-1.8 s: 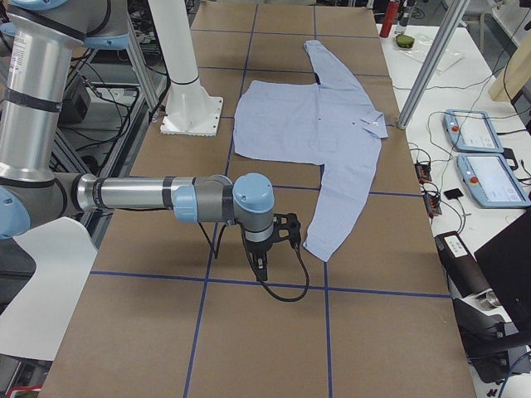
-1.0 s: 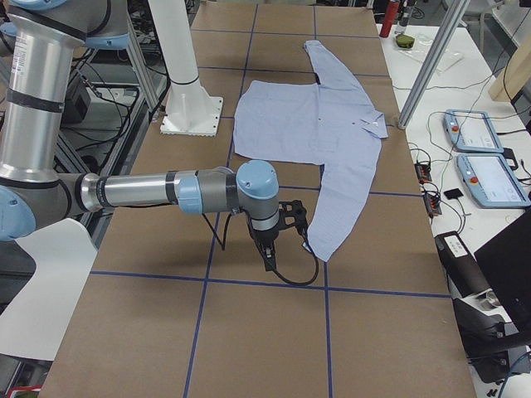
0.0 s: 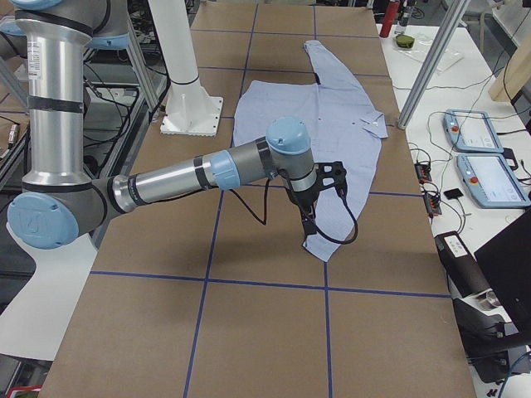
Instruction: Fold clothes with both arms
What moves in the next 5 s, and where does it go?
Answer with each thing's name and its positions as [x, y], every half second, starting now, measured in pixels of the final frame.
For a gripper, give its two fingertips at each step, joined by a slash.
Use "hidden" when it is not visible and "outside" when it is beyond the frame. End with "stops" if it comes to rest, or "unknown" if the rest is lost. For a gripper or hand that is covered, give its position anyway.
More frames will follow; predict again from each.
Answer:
robot's right gripper: [311, 204]/[315, 231] [314, 204]/[315, 231] [312, 210]/[309, 234] [312, 223]/[307, 244] [312, 229]/[306, 247] [312, 233]/[308, 246] [315, 237]/[311, 248] [315, 239]/[312, 247] [314, 241]/[313, 245] [314, 242]/[312, 249] [314, 240]/[309, 255]

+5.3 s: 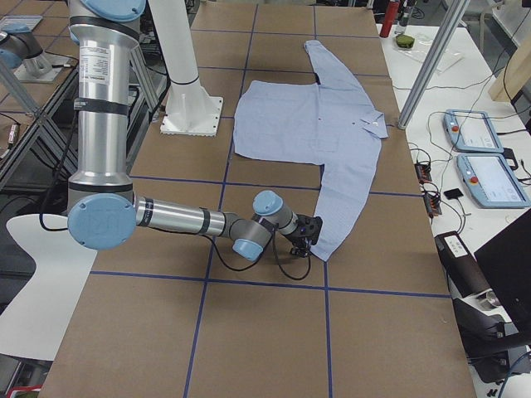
light blue shirt: [319, 137] [319, 136] [319, 136] [319, 133] [318, 130] [315, 126] [312, 122] stops
robot's right gripper: [314, 239]/[309, 254] [313, 238]/[309, 251] [313, 239]/[311, 243] [319, 216]/[319, 216] [344, 150]/[344, 151] [349, 98]/[349, 99] [342, 83]/[342, 83] [336, 85]/[336, 85] [333, 82]/[333, 85] [344, 68]/[340, 80] [358, 77]/[356, 92]

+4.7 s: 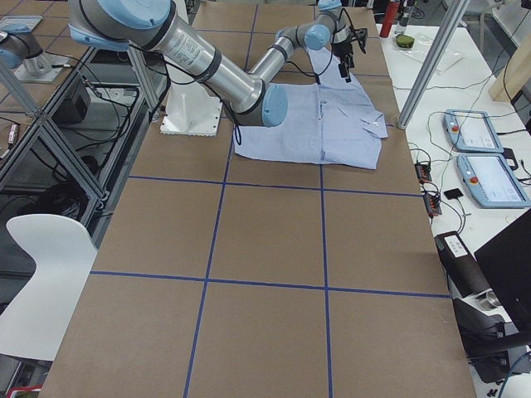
robot's left gripper: outside outside/[310, 5] [315, 16]/[311, 22] [310, 29]/[311, 32] [309, 40]/[310, 43] [308, 41]/[309, 44] [308, 42]/[309, 44] [309, 43]/[309, 43] [308, 44]/[308, 44] [318, 41]/[318, 41] [323, 62]/[323, 62]
robot's right gripper: [351, 68]/[348, 82] [357, 92]/[358, 109] [349, 133]/[354, 154] [343, 148]/[347, 172] stops

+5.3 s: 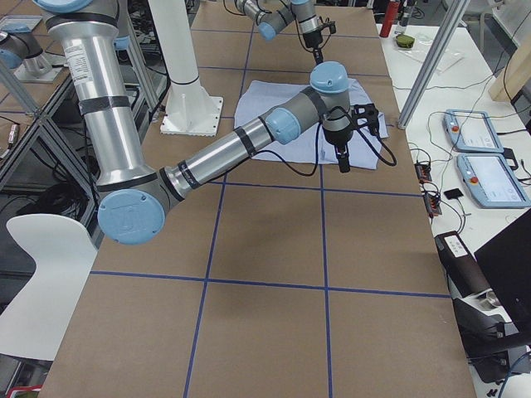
robot's left gripper: [324, 75]/[324, 75] [326, 86]/[326, 86] [322, 94]/[322, 95] [319, 88]/[316, 95] [303, 75]/[297, 80] [292, 59]/[286, 63] [284, 55]/[280, 61] [268, 68]/[265, 75] [265, 73]/[262, 81] [261, 76]/[258, 84] [258, 80]/[257, 86]
robot's right gripper: [341, 147]/[345, 171] [341, 147]/[345, 171] [341, 148]/[345, 172] [341, 146]/[345, 170] [333, 132]/[335, 156] [302, 114]/[299, 135] [270, 118]/[264, 136] stops

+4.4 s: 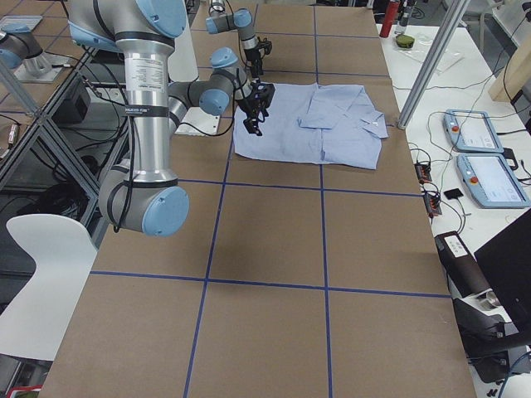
robot's left gripper: [262, 76]/[259, 84] [258, 80]/[257, 86] [258, 80]/[256, 86] [257, 80]/[256, 87] [257, 81]/[255, 87] [257, 81]/[255, 87] [257, 81]/[256, 87] [257, 84]/[256, 86] [256, 84]/[256, 84] [253, 74]/[253, 74] [252, 72]/[252, 72]

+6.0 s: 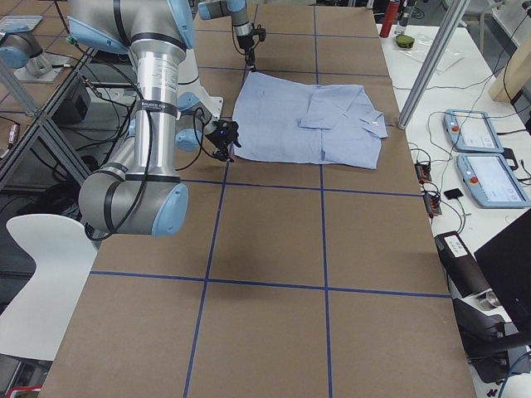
light blue shirt: [307, 124] [307, 124] [307, 124] [307, 124] [307, 124] [302, 119] [292, 112] [294, 112] [302, 117] [306, 120] [310, 124]
robot's left gripper: [254, 72]/[254, 72] [255, 72]/[255, 72] [255, 71]/[255, 71] [255, 70]/[255, 71] [255, 70]/[255, 70] [254, 67]/[254, 67] [244, 44]/[243, 44] [253, 34]/[253, 34] [283, 46]/[283, 46] [302, 51]/[302, 51] [314, 61]/[314, 61]
robot's right gripper: [240, 147]/[233, 162] [238, 149]/[232, 159] [238, 150]/[234, 159] [237, 152]/[234, 158] [236, 155]/[236, 156] [242, 144]/[242, 144] [235, 111]/[235, 111] [248, 98]/[248, 98] [281, 101]/[281, 101] [317, 115]/[317, 115] [334, 122]/[333, 122]

